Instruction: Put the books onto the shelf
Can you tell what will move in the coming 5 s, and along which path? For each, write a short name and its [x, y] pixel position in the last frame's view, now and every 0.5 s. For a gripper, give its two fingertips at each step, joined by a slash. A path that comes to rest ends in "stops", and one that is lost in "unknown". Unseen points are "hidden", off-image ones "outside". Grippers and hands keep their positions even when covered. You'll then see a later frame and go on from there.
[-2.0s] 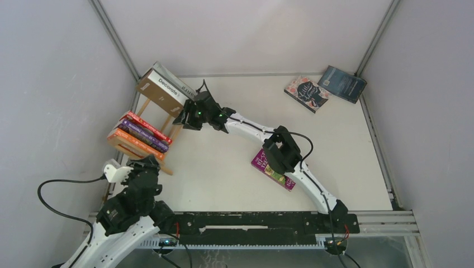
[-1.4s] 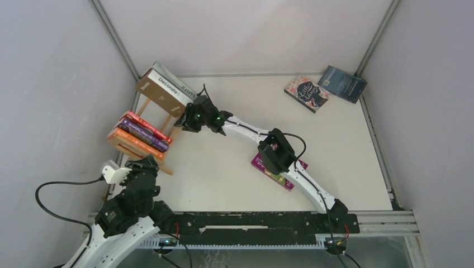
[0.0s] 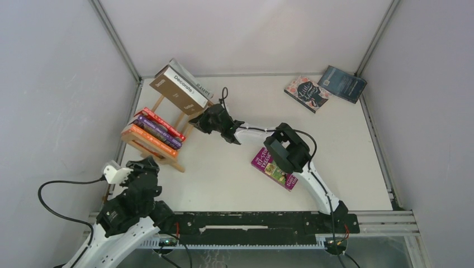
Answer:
wooden shelf with books: [167, 119] [187, 114] [199, 112] [205, 112] [211, 112] stops
robot's left gripper: [145, 162]/[149, 156] [149, 160]/[153, 154] [152, 159]/[157, 153] [153, 160]/[158, 154] [150, 162]/[155, 156] [151, 163]/[157, 157] [152, 164]/[161, 154] [164, 162]/[174, 153] [204, 163]/[217, 158] [249, 171]/[264, 170] [264, 176]/[280, 175]
robot's right gripper: [193, 120]/[194, 122] [212, 114]/[213, 116] [224, 114]/[225, 116] [230, 114]/[231, 116] [236, 116]/[236, 118] [237, 114]/[239, 119] [238, 114]/[244, 122] [248, 119]/[257, 126] [270, 127]/[281, 132] [289, 141]/[300, 147] [293, 144]/[303, 150]

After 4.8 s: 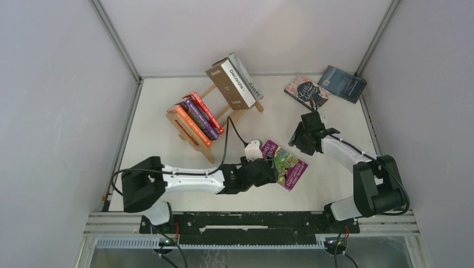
magenta Treehouse paperback book: [279, 165] [279, 165] [280, 165] [274, 171] [266, 178] stops
robot's left gripper: [261, 173]/[277, 172] [268, 179]/[284, 177] [273, 179]/[288, 173] [265, 183]/[281, 176] [253, 180]/[270, 171] [251, 177]/[267, 169] stops
robot's right gripper: [292, 144]/[303, 150] [291, 148]/[302, 154] [282, 150]/[293, 155] [276, 156]/[286, 161] [278, 173]/[289, 177] [281, 176]/[291, 181] [280, 180]/[289, 186] [279, 179]/[287, 186] [276, 177]/[283, 185] [274, 176]/[281, 183] [275, 182]/[281, 188]

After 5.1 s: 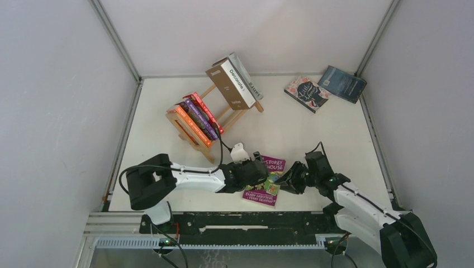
magenta Treehouse paperback book: [264, 181] [265, 179] [267, 176] [269, 176] [269, 182] [268, 185] [266, 186] [263, 181] [262, 166] [274, 149] [279, 142]
robot's left gripper: [249, 176]/[266, 169] [250, 175]/[267, 169] [250, 177]/[266, 170] [248, 178]/[261, 169] [258, 179]/[270, 172] [258, 181]/[260, 179] [254, 181]/[257, 180] [249, 172]/[252, 171] [247, 156]/[251, 155] [262, 139]/[267, 138] [270, 129]/[275, 128]
robot's right gripper: [275, 183]/[279, 187] [270, 178]/[272, 180] [268, 178]/[268, 178] [271, 175]/[271, 175] [270, 178]/[270, 178] [270, 182]/[270, 182] [271, 185]/[271, 186] [274, 178]/[278, 183] [280, 165]/[287, 168] [291, 166]/[300, 164] [285, 164]/[295, 159]

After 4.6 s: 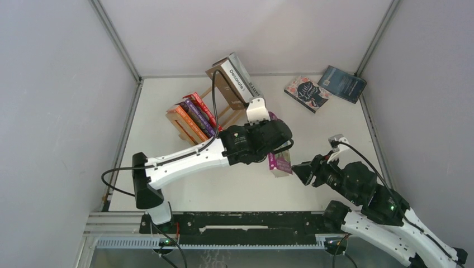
magenta Treehouse paperback book: [278, 144] [280, 141] [281, 138] [279, 136] [272, 137] [267, 141] [264, 145] [264, 145] [264, 146] [270, 141] [271, 140]
robot's left gripper: [268, 133]/[272, 132] [273, 125]/[277, 124] [274, 125]/[279, 124] [273, 124]/[277, 122] [269, 122]/[274, 120] [252, 115]/[261, 111] [239, 124]/[252, 117] [237, 125]/[252, 112] [246, 130]/[261, 117] [257, 126]/[260, 123] [254, 127]/[257, 124]
robot's right gripper: [292, 167]/[301, 163] [280, 165]/[290, 159] [274, 158]/[286, 152] [276, 146]/[281, 144] [275, 143]/[280, 141] [272, 144]/[276, 142] [272, 148]/[276, 145] [273, 151]/[277, 148] [271, 151]/[276, 148] [269, 153]/[272, 150] [266, 154]/[275, 146]

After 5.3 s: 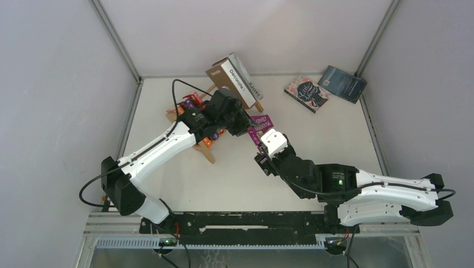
magenta Treehouse paperback book: [270, 138] [270, 132] [266, 132] [260, 129] [249, 124] [240, 117] [234, 120] [224, 107] [215, 96] [210, 97] [209, 102]
robot's left gripper: [253, 127]/[257, 125] [253, 120]/[256, 117] [251, 122]/[255, 120] [248, 121]/[252, 118] [236, 116]/[239, 113] [226, 110]/[230, 107] [205, 104]/[213, 95] [183, 102]/[191, 92] [166, 107]/[173, 97] [161, 111]/[169, 102] [161, 118]/[169, 110]
robot's right gripper: [259, 152]/[272, 141] [252, 153]/[265, 142] [256, 148]/[268, 138] [259, 143]/[263, 140] [249, 139]/[253, 136] [242, 133]/[246, 129] [240, 132]/[244, 128] [234, 113]/[237, 110] [222, 95]/[225, 92] [214, 99]/[217, 97] [215, 109]/[218, 107]

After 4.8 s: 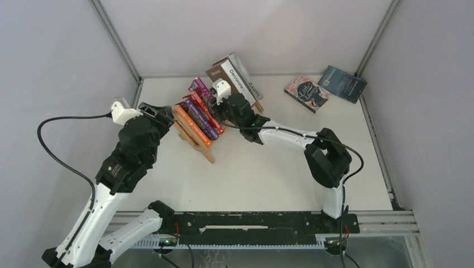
robot's left gripper: [160, 115]/[168, 107] [161, 126]/[169, 118] [161, 131]/[168, 123] [162, 131]/[168, 123] [163, 135]/[169, 127] [163, 134]/[169, 127] [166, 131]/[169, 127] [170, 133]/[172, 131] [172, 129]/[172, 128] stops
robot's right gripper: [214, 104]/[217, 102] [213, 110]/[217, 107] [212, 111]/[215, 109] [214, 119]/[221, 114] [215, 115]/[222, 110] [216, 113]/[223, 108] [223, 91]/[223, 91] [218, 95]/[218, 95] [218, 89]/[218, 89] [214, 97]/[214, 97] [204, 101]/[204, 101]

